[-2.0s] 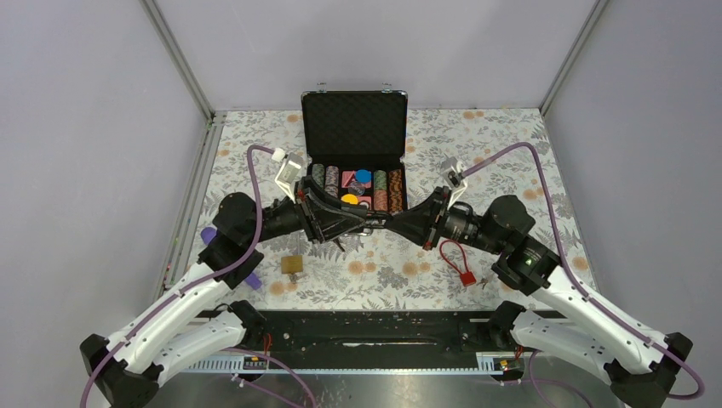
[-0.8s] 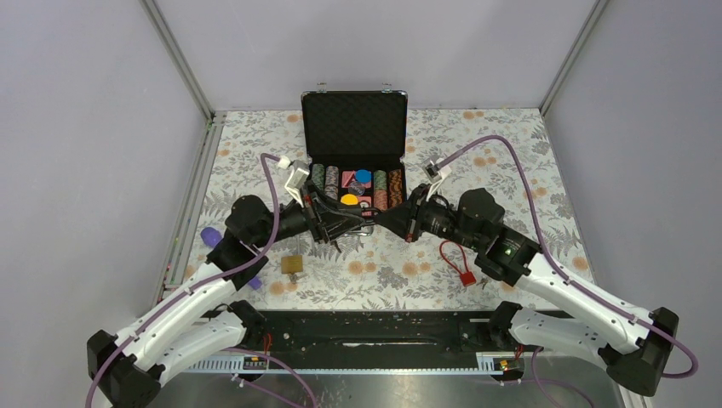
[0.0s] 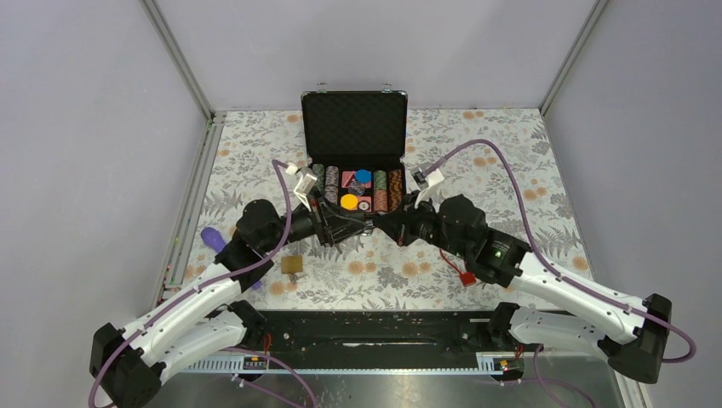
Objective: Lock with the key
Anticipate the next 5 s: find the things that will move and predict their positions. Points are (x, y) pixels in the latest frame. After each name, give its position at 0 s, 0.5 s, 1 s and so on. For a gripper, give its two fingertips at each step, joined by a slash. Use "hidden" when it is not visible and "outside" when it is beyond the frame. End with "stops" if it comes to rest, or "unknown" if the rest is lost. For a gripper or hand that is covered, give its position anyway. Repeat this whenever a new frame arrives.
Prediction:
black padlock: (360, 221) (364, 228) (359, 224) (363, 239) (371, 258) (371, 264) (369, 263) (370, 234) (362, 202) (358, 194) (359, 191)
black-headed keys: (335, 241) (335, 248) (337, 245) (345, 256) (355, 271) (358, 283) (357, 289) (358, 258) (363, 233) (363, 235) (368, 238)
robot's left gripper: (365, 219)/(369, 224) (363, 224)/(366, 228) (365, 219)/(367, 222) (358, 211)/(366, 225) (370, 233)/(374, 259) (379, 252)/(377, 275) (380, 265)/(379, 273) (373, 233)/(375, 241) (370, 201)/(372, 210) (367, 195)/(369, 204) (369, 193)/(371, 201)
robot's right gripper: (373, 221)/(373, 221) (383, 226)/(395, 217) (369, 218)/(377, 213) (370, 221)/(370, 220) (383, 252)/(383, 251) (379, 257)/(379, 256) (378, 258)/(378, 257) (378, 248)/(389, 218) (362, 235)/(372, 214) (359, 221)/(362, 210) (360, 222)/(360, 222)

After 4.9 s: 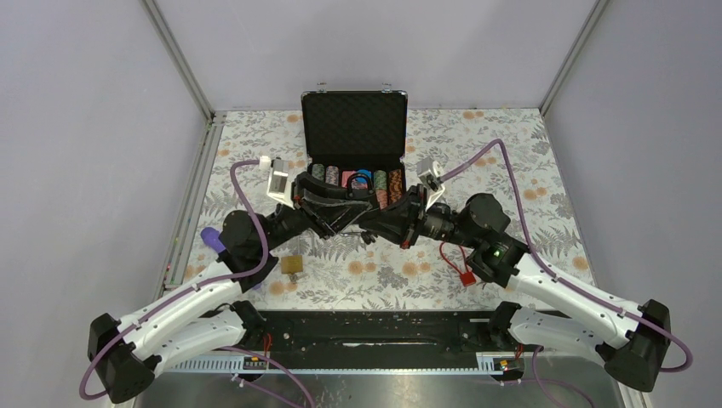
black padlock: (360, 190) (351, 194) (343, 196) (347, 241) (352, 266) stops
black-headed keys: (368, 236) (372, 255) (385, 254) (380, 262) (377, 272) stops
robot's left gripper: (369, 193)/(371, 201) (358, 196)/(360, 203) (345, 188)/(350, 193) (347, 250)/(353, 250) (353, 270)/(360, 269) (331, 251)/(358, 249) (280, 259)/(313, 251) (271, 273)/(303, 261) (281, 269)/(300, 261) (282, 267)/(306, 259) (287, 264)/(305, 259)
robot's right gripper: (360, 222)/(360, 222) (364, 251)/(364, 251) (378, 250)/(378, 250) (380, 248)/(380, 248) (373, 264)/(374, 264) (371, 257)/(389, 259) (386, 250)/(409, 251) (386, 252)/(410, 253) (387, 251)/(410, 252) (388, 246)/(410, 248) (389, 245)/(412, 247)

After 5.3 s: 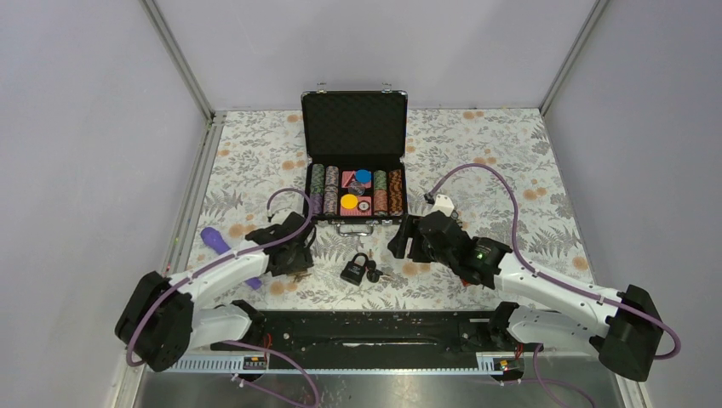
brass long-shackle padlock: hidden (314, 247) (334, 245) (350, 246) (356, 247) (361, 246) (364, 242) (361, 232) (363, 224) (364, 226) (365, 232)
small silver keys: (298, 276) (303, 273) (320, 271) (330, 274) (334, 274) (339, 271) (342, 268) hidden hidden hidden hidden
robot's left gripper: (286, 269)/(305, 263) (292, 267)/(311, 263) (321, 255)/(336, 256) (339, 252)/(348, 259) (342, 256)/(348, 265) (340, 244)/(351, 263) (341, 221)/(352, 247) (355, 225)/(359, 249) (363, 225)/(363, 229) (365, 228)/(366, 232) (360, 240)/(360, 245)
robot's right gripper: (390, 245)/(412, 247) (369, 253)/(390, 251) (355, 247)/(371, 234) (369, 242)/(382, 216) (372, 253)/(374, 236) (373, 249)/(373, 248) (375, 235)/(375, 235) (377, 221)/(378, 221) (379, 212)/(379, 212) (384, 228)/(395, 212) (393, 241)/(399, 227)

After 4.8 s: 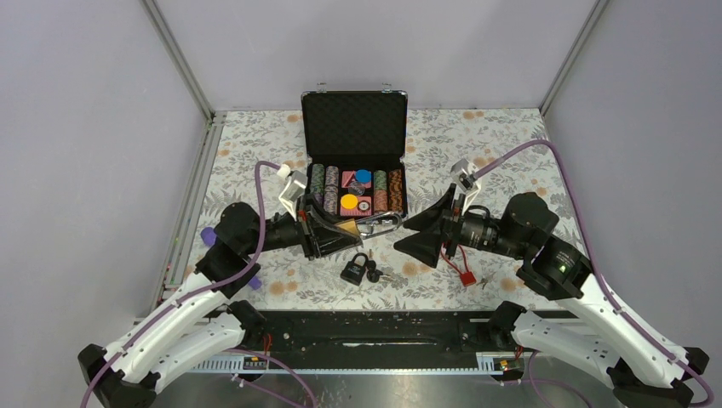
brass long-shackle padlock: (365, 228) (364, 242) (362, 241) (359, 250) (360, 258) (355, 248) (356, 253) (358, 253) (365, 233) (368, 222) (370, 223)
robot's left gripper: (361, 233)/(361, 238) (360, 248)/(360, 253) (360, 248)/(359, 253) (365, 257)/(365, 261) (361, 266)/(362, 270) (356, 259)/(357, 264) (356, 266)/(356, 271) (357, 254)/(354, 281) (366, 224)/(362, 249) (364, 219)/(361, 228) (365, 222)/(365, 226)
robot's right gripper: (394, 242)/(403, 223) (392, 240)/(394, 236) (384, 237)/(384, 237) (368, 223)/(368, 223) (367, 231)/(367, 231) (369, 253)/(377, 237) (363, 253)/(372, 228) (366, 246)/(366, 245) (389, 221)/(390, 221) (390, 213)/(390, 213) (390, 225)/(399, 206)

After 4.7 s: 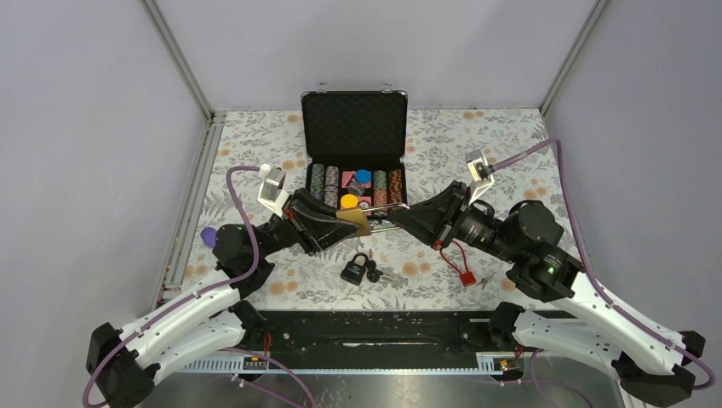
brass long-shackle padlock: (368, 221) (371, 226) (369, 233) (367, 239) (367, 234) (368, 220) (373, 225) (381, 244) (378, 267) (378, 268) (375, 258)
small silver keys: hidden hidden hidden hidden hidden hidden hidden (357, 252) hidden hidden (358, 276)
robot's left gripper: (363, 219)/(362, 223) (362, 223)/(362, 227) (359, 237)/(359, 242) (360, 237)/(360, 243) (366, 234)/(365, 239) (370, 217)/(370, 222) (367, 209)/(371, 219) (356, 222)/(369, 247) (381, 261)/(379, 288) (380, 276)/(379, 286) (379, 262)/(380, 267)
robot's right gripper: (390, 212)/(390, 212) (398, 237)/(410, 215) (407, 245)/(413, 229) (395, 241)/(395, 241) (389, 236)/(389, 236) (386, 224)/(386, 224) (390, 217)/(390, 217) (400, 243)/(400, 243) (393, 261)/(393, 261) (392, 265)/(392, 265) (383, 259)/(391, 235)

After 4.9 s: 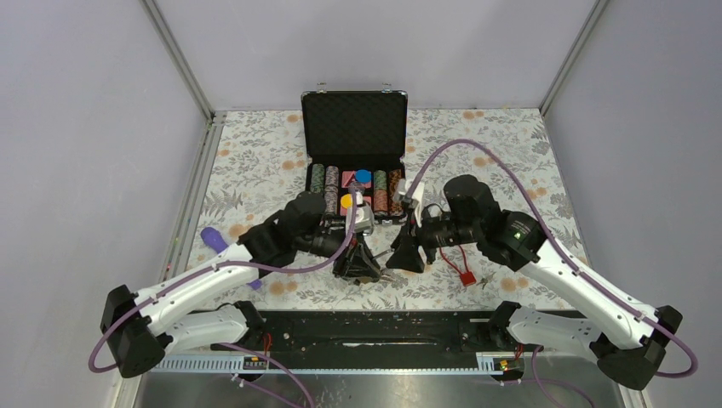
brass long-shackle padlock: (376, 265) (369, 224) (357, 207) (350, 199) (346, 198) (334, 197) (309, 198) (294, 215) (286, 235) (279, 255) (280, 256)
small silver keys: (357, 282) (367, 249) (361, 239) (358, 232) (355, 231) (354, 238) (354, 245) (338, 231) (321, 245) (305, 258) (303, 260)
robot's left gripper: (380, 270)/(380, 275) (377, 223)/(379, 228) (366, 202)/(368, 207) (358, 195)/(359, 200) (353, 193)/(355, 199) (351, 196)/(352, 202) (312, 186)/(314, 192) (297, 224)/(302, 223) (281, 256)/(286, 254) (283, 257)/(289, 254) (267, 256)/(287, 243)
robot's right gripper: (386, 264)/(391, 247) (380, 233)/(394, 209) (357, 229)/(362, 206) (347, 224)/(347, 213) (346, 227)/(346, 218) (350, 230)/(350, 230) (362, 255)/(362, 255) (340, 237)/(340, 237) (303, 243)/(303, 243) (304, 253)/(304, 253) (293, 257)/(301, 255)

